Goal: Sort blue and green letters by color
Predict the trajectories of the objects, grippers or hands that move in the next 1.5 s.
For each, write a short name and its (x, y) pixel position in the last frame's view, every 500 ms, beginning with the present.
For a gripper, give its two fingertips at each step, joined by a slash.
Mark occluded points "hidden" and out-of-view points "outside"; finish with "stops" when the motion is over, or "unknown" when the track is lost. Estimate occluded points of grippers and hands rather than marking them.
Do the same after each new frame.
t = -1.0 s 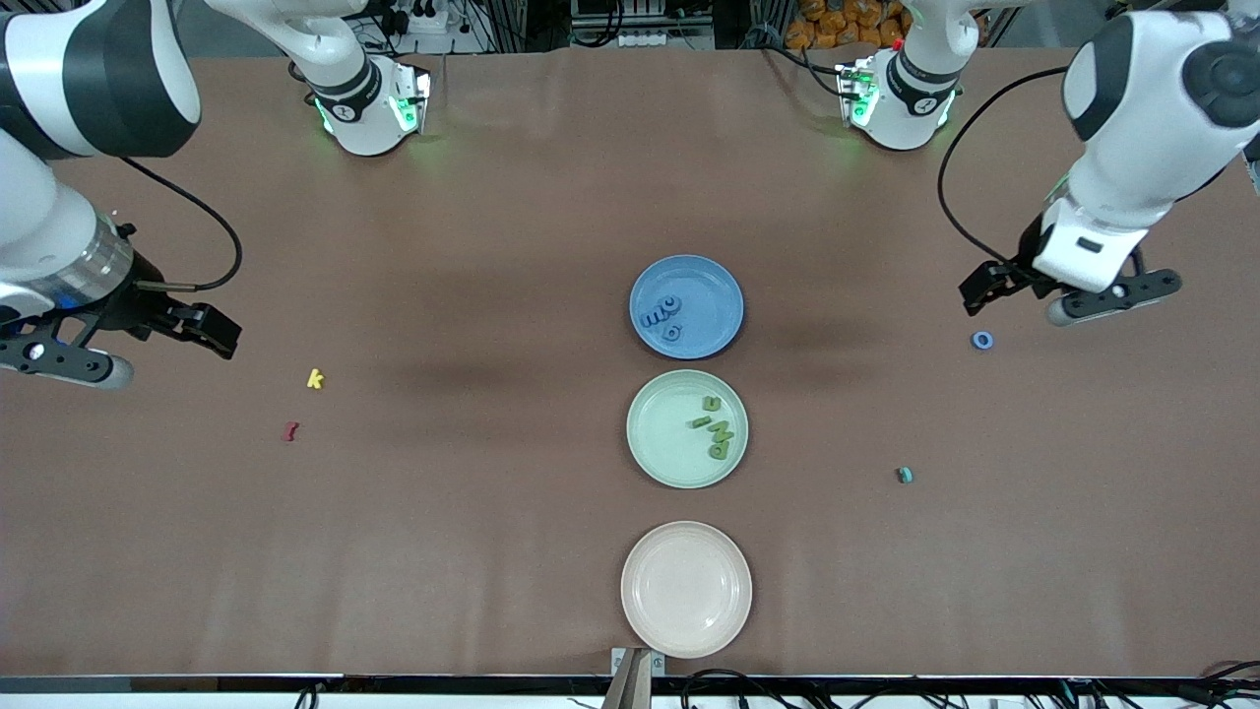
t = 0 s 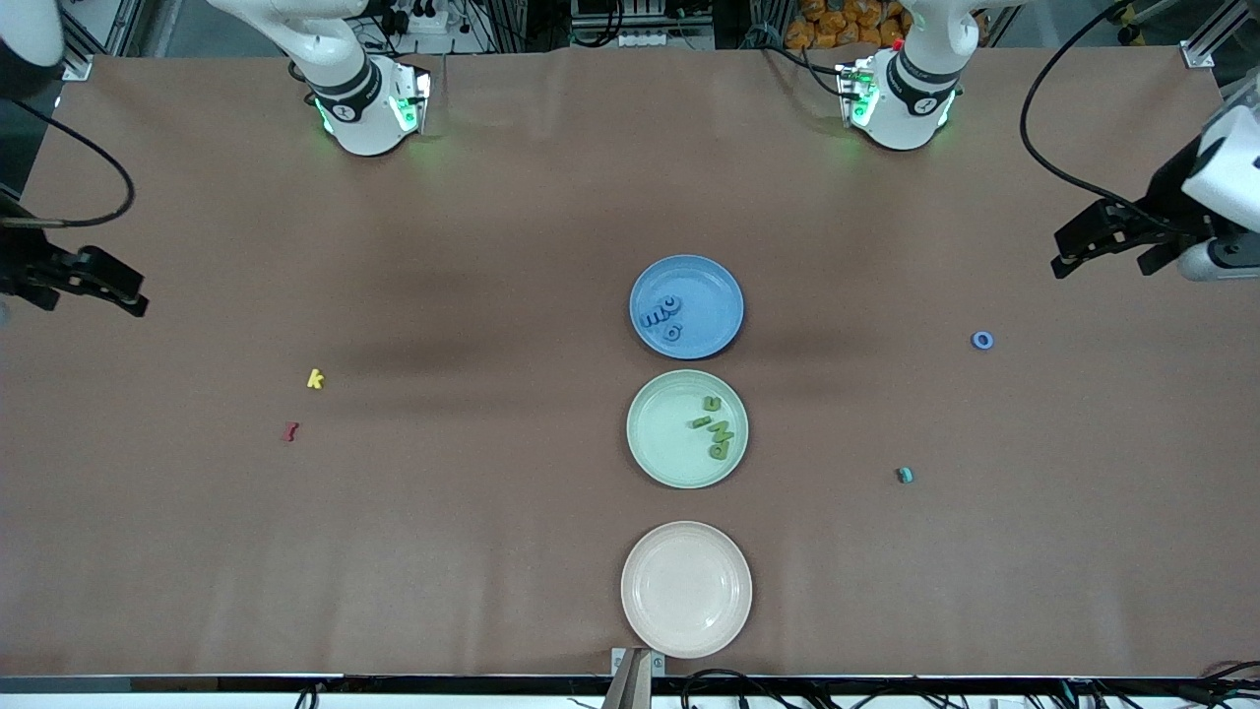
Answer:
robot's left gripper: (1057, 275)/(1136, 270) (1056, 306)/(1134, 300) (1049, 307)/(1128, 303) (1040, 327)/(1118, 324)
robot's right gripper: (61, 304)/(143, 310) (31, 292)/(112, 298) (37, 296)/(119, 296) (40, 297)/(123, 295)

